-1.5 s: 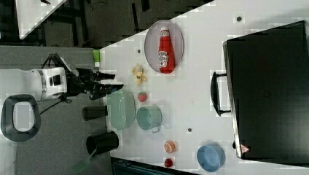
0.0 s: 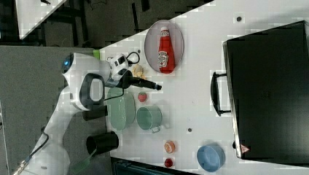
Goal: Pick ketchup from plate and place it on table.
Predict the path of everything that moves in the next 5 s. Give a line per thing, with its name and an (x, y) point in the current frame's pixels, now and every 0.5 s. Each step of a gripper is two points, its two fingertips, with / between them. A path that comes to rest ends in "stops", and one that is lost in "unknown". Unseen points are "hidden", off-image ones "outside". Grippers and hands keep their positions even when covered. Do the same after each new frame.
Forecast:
red ketchup bottle: (166, 52) (166, 52) (166, 52) (165, 50) (164, 48) (164, 48) (155, 48) (134, 47) (132, 53) (151, 66) (169, 79)
black robot gripper: (161, 88)/(158, 87) (166, 76)/(162, 76) (170, 65)/(166, 64) (175, 60)/(170, 60) (178, 58)/(173, 58) (177, 59)/(172, 59) (168, 61)/(163, 61) (148, 64)/(143, 64) (145, 72)/(141, 71) (162, 85)/(157, 84) (178, 98)/(174, 97)

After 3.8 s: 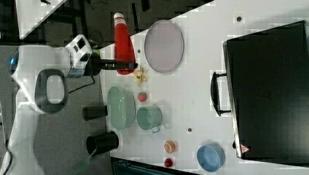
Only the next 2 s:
red ketchup bottle: (124, 46) (142, 60) (160, 73) (177, 85) (184, 88)
black robot gripper: (138, 65)/(133, 65) (154, 78)/(149, 78) (170, 91)/(166, 91) (185, 103)/(180, 102) (182, 100)/(177, 100)

